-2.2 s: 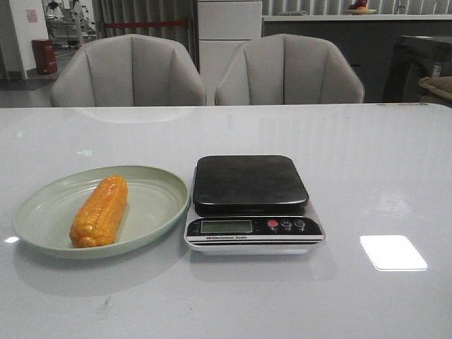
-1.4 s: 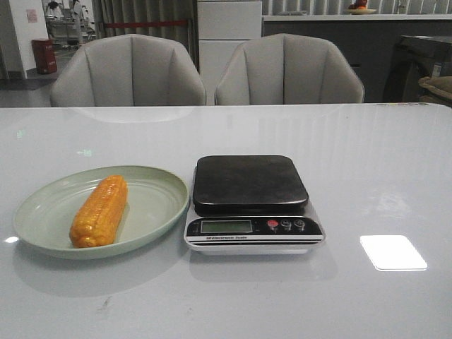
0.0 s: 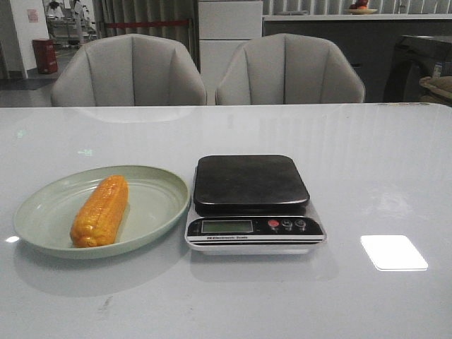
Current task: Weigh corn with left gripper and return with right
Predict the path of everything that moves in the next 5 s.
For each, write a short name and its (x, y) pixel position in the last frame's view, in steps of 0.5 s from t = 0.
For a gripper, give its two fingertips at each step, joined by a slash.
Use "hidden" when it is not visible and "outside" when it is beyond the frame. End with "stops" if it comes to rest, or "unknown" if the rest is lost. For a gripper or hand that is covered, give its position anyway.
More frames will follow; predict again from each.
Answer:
orange corn cob: (100, 212) (100, 212) (118, 202) (138, 191) (212, 138) (251, 170) (261, 184) stops
robot's left gripper: outside (17, 132)/(72, 136) (77, 209)/(122, 212) (138, 208)/(161, 211) (222, 139)/(247, 137) (252, 194)/(299, 193) (182, 87)/(223, 79) outside/(19, 24) outside stops

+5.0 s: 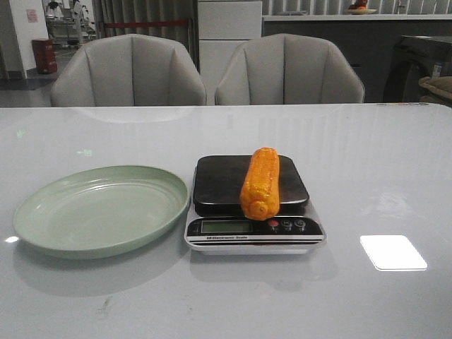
orange corn cob: (261, 184) (261, 184) (261, 184) (250, 177) (224, 160) (198, 143) (156, 156) (97, 211) (100, 213) stops
robot's right gripper: outside outside (443, 63)/outside (264, 86)/(325, 95) (240, 162)/(295, 170) (233, 194)/(271, 200) (96, 159)/(139, 168) (76, 210)/(122, 218) (127, 129)/(174, 129) (177, 106)/(225, 98) (266, 52)/(321, 49)

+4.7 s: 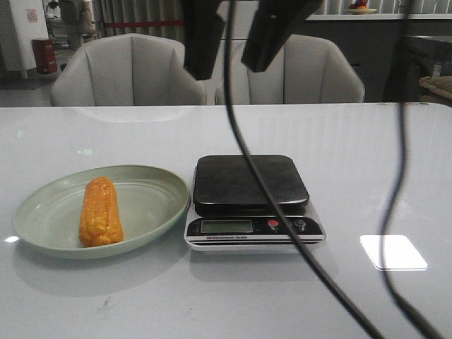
robot's right gripper: (197, 86)/(247, 79) (311, 27)/(365, 29) outside outside outside outside outside outside outside outside outside

